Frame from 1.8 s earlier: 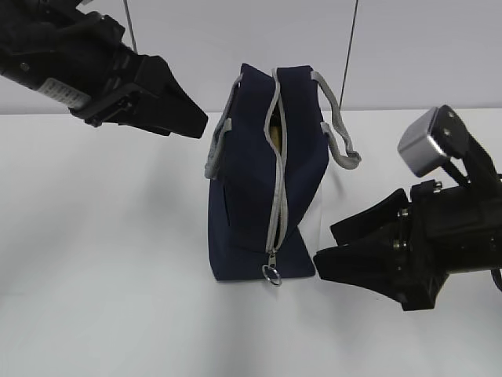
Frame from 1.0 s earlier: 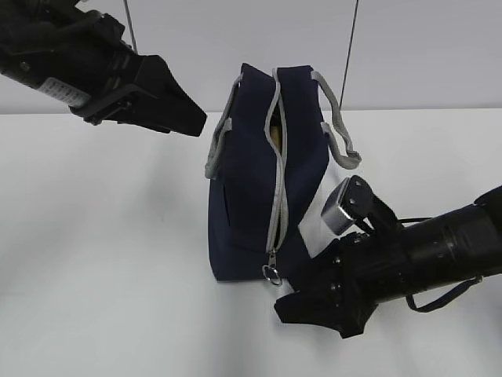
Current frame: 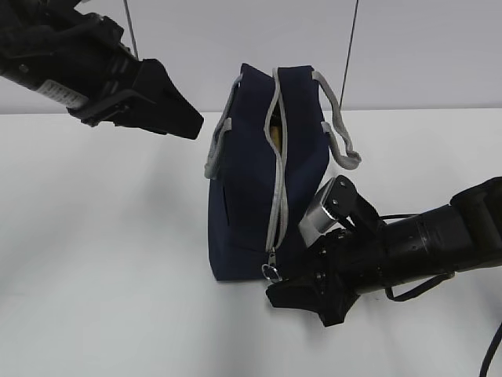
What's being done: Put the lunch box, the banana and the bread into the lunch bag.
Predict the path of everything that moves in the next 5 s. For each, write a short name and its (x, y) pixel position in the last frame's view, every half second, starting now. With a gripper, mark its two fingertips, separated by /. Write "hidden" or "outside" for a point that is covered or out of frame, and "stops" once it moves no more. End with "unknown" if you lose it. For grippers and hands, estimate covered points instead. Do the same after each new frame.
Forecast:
navy lunch bag with grey zipper: (267, 173) (267, 173) (267, 173) (267, 173) (267, 173) (267, 173) (268, 171) (268, 162) (266, 154) (263, 145) (263, 148)
robot's left gripper: (175, 126)/(199, 129) (174, 127)/(197, 130) (174, 127)/(197, 130) (174, 127)/(197, 130) (174, 128)/(196, 132) (174, 129)/(196, 133) (174, 129)/(196, 133) (174, 129)/(196, 134) (174, 129)/(196, 135) (174, 128)/(196, 134) (195, 148)/(213, 157)
robot's right gripper: (269, 300)/(276, 280) (267, 295)/(274, 274) (265, 284)/(273, 264) (267, 281)/(270, 273) (269, 283)/(269, 283) (283, 282)/(283, 282) (289, 252)/(289, 252) (281, 202)/(281, 202) (272, 155)/(272, 155) (266, 106)/(266, 106) (268, 102)/(268, 102)

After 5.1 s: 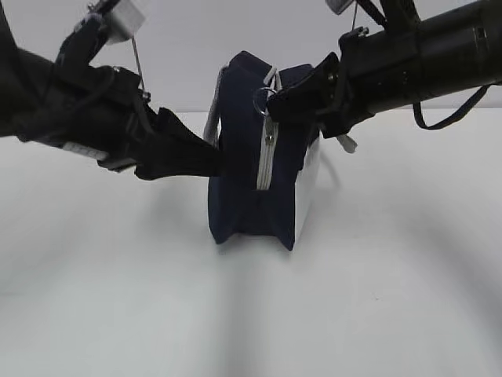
navy lunch bag with grey zipper: (264, 148) (264, 151) (264, 151) (266, 151) (266, 151) (266, 152) (266, 161) (266, 170) (265, 176) (264, 180) (262, 182)
robot's left gripper: (204, 155)/(222, 164) (222, 171)/(243, 185) (229, 163)/(251, 172) (241, 164)/(246, 165) (244, 164)/(244, 164) (245, 168)/(245, 168) (246, 189)/(246, 190) (241, 208)/(242, 208) (240, 220)/(240, 220) (240, 226)/(240, 226) (222, 177)/(237, 161)
robot's right gripper: (271, 109)/(271, 109) (273, 116)/(273, 116) (272, 117)/(272, 117) (272, 118)/(272, 118) (271, 114)/(271, 114) (267, 75)/(267, 75) (274, 69)/(274, 69) (278, 58)/(278, 58) (271, 57)/(271, 57) (268, 55)/(268, 55) (266, 64)/(266, 64)

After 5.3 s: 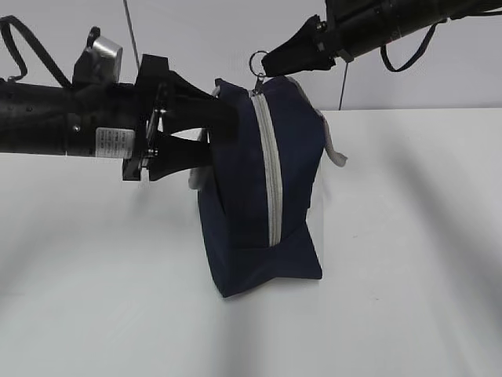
navy lunch bag with grey zipper: (261, 184) (262, 185) (263, 186) (264, 188) (264, 193) (256, 198) (255, 200) (255, 201) stops
robot's left gripper: (223, 152)/(238, 121) (235, 148)/(244, 136) (243, 148)/(243, 147) (250, 166)/(250, 166) (250, 171)/(251, 171) (197, 168)/(210, 141) (156, 113)/(171, 81) (200, 104)/(218, 76) (226, 119)/(244, 98) (237, 112)/(238, 112) (243, 111)/(244, 110)
robot's right gripper: (268, 68)/(268, 68) (269, 71)/(269, 71) (273, 62)/(273, 62) (276, 50)/(276, 50) (264, 69)/(264, 69) (261, 74)/(261, 74) (263, 80)/(263, 80) (264, 86)/(264, 86) (263, 87)/(263, 87) (261, 84)/(261, 84) (258, 83)/(258, 83)

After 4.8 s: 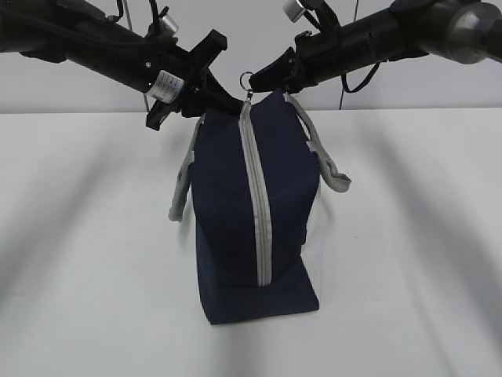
navy lunch bag with grey zipper: (255, 207) (252, 202) (249, 197) stops
robot's left gripper: (239, 114)/(240, 113) (243, 97)/(243, 97) (244, 94)/(245, 93) (228, 100)/(244, 87) (185, 78)/(211, 67) (108, 80)/(138, 76) (33, 161)/(69, 159) outside outside stops
robot's right gripper: (257, 84)/(257, 84) (260, 95)/(260, 95) (268, 118)/(268, 118) (264, 83)/(273, 76) (290, 58)/(307, 63) (325, 25)/(350, 36) (329, 54)/(360, 61) (380, 55)/(423, 61) outside outside outside

